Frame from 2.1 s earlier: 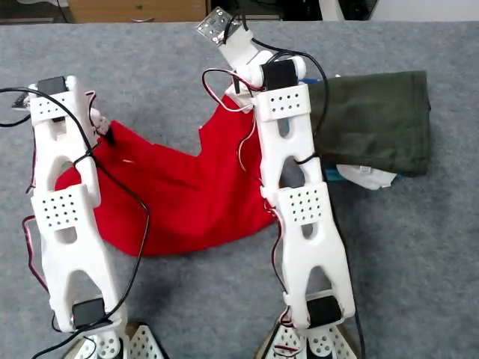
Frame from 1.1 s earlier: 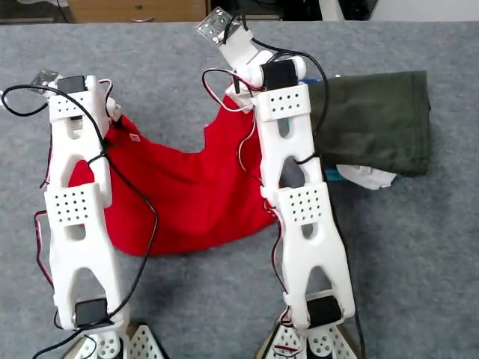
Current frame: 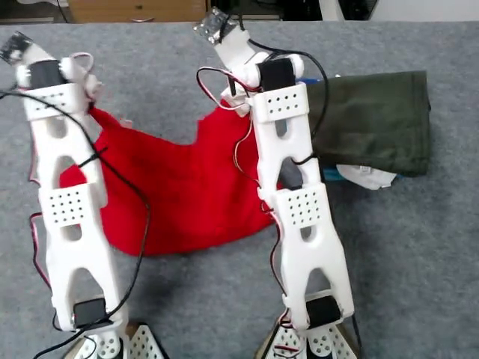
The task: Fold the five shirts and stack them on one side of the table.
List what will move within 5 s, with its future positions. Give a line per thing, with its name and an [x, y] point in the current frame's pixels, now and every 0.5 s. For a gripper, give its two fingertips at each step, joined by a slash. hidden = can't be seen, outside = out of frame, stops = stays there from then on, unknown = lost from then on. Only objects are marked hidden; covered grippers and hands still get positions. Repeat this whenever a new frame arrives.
red shirt: [174, 182] [135, 131] [175, 122] [183, 187] [152, 177] [135, 141] [135, 142] [144, 165] [155, 182] [157, 189] [157, 193]
left gripper: [91, 111]/[87, 114] outside outside [3, 249]/[0, 256] outside outside outside outside [48, 170]/[43, 174] [53, 195]/[48, 200] [60, 209]/[55, 214]
right gripper: [237, 102]/[232, 105] [245, 18]/[238, 24] [327, 3]/[315, 6] [291, 16]/[280, 20] [220, 2]/[212, 9] outside outside [203, 52]/[197, 57] [207, 89]/[202, 94] [215, 113]/[210, 118] [217, 133]/[212, 137]

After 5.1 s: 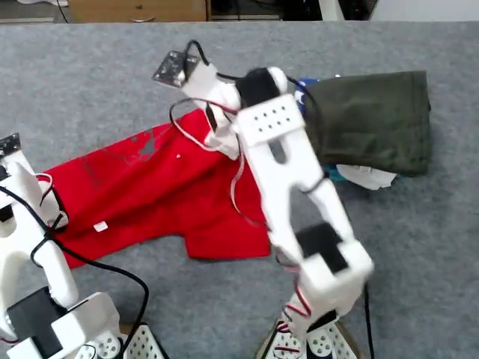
left gripper: [61, 211]/[57, 216] [54, 228]/[49, 233] [56, 236]/[52, 240] [59, 242]/[54, 247] [53, 240]/[45, 248] [57, 226]/[46, 236] [76, 208]/[67, 218] [68, 204]/[57, 216] [62, 200]/[52, 211] [56, 190]/[46, 201] [45, 177]/[35, 188]
right gripper: [217, 136]/[212, 141] [245, 188]/[240, 193] [252, 217]/[247, 221] [256, 221]/[249, 229] [258, 215]/[249, 229] [244, 201]/[235, 216] [216, 204]/[209, 216] [219, 248]/[215, 262] [222, 224]/[216, 238] [217, 174]/[210, 185] [218, 123]/[210, 132]

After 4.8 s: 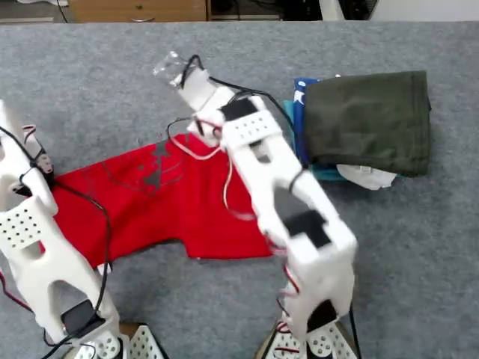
red shirt: [153, 197] [153, 198] [153, 198] [153, 198] [153, 198] [153, 198] [152, 198] [151, 197] [147, 195] stops
left gripper: [52, 183]/[43, 194] [33, 168]/[22, 179] outside [16, 202]/[5, 214] [19, 210]/[7, 222] [23, 219]/[10, 229] [18, 219]/[5, 230] stops
right gripper: [210, 129]/[202, 138] [231, 115]/[222, 123] [227, 106]/[218, 117] [232, 195]/[227, 209] [229, 246]/[227, 262] [223, 249]/[222, 267] [222, 245]/[221, 260] [224, 244]/[223, 251] [213, 201]/[213, 207] [202, 172]/[202, 178] [196, 157]/[198, 171]

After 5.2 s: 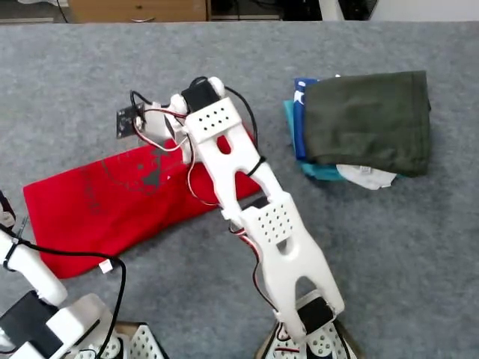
red shirt: [144, 194] [144, 194] [144, 194] [144, 194] [145, 194] [145, 194] [118, 196] [104, 196] [138, 187] [151, 185] [152, 181]
left gripper: [15, 218]/[3, 230] [15, 218]/[3, 230] [40, 219]/[19, 229] [59, 220]/[33, 229] [55, 220]/[40, 227] [51, 220]/[46, 225] outside outside [127, 168]/[121, 170] [183, 156]/[175, 156] [177, 133]/[160, 137]
right gripper: [193, 151]/[196, 168] [190, 151]/[192, 171] [192, 136]/[191, 153] [193, 124]/[189, 140] [194, 123]/[190, 139] [195, 123]/[191, 138] [215, 98]/[209, 113] [236, 73]/[228, 88] [267, 50]/[257, 65] [309, 37]/[298, 51] [292, 41]/[282, 56]

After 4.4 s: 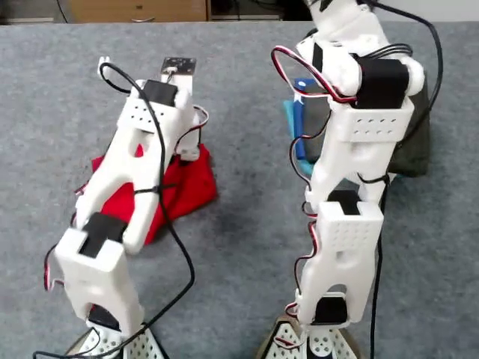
red shirt: [151, 185] [151, 181] [152, 177] [152, 176] [152, 175] [152, 175] [154, 175] [157, 176] stops
left gripper: [184, 160]/[178, 160] [178, 138]/[163, 141] [172, 115]/[148, 121] outside outside outside outside outside [100, 148]/[85, 154] [85, 163]/[75, 167] [72, 168]/[63, 173]
right gripper: [312, 36]/[302, 50] [296, 40]/[285, 55] [279, 45]/[269, 59] [248, 79]/[239, 93] [207, 134]/[200, 146] [166, 188]/[161, 200] [214, 173]/[207, 183] [230, 173]/[222, 183] [219, 184]/[212, 194] [220, 163]/[213, 172] [220, 156]/[213, 166]

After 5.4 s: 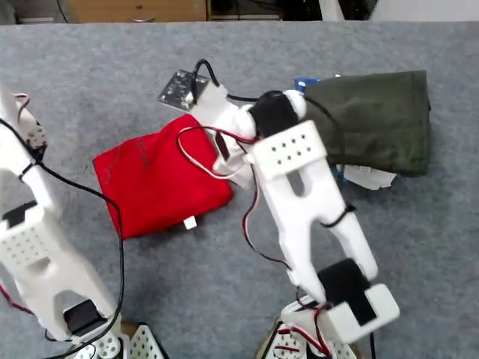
red shirt: [160, 177] [160, 177] [160, 177] [160, 177] [160, 174] [162, 174] [231, 134] [299, 94] [356, 97] [370, 106] [370, 110]
left gripper: [41, 157]/[33, 163] [36, 169]/[27, 178] [10, 187]/[2, 196] outside outside outside outside outside outside [16, 191]/[6, 199] [61, 213]/[52, 218]
right gripper: [228, 159]/[220, 171] [253, 205]/[242, 218] [221, 198]/[198, 205] [210, 189]/[181, 193] [199, 180]/[183, 184] [192, 182]/[186, 184] [253, 143]/[247, 145] [313, 104]/[307, 105] [388, 106]/[382, 105] [425, 106]/[409, 103] [424, 132]/[403, 129]

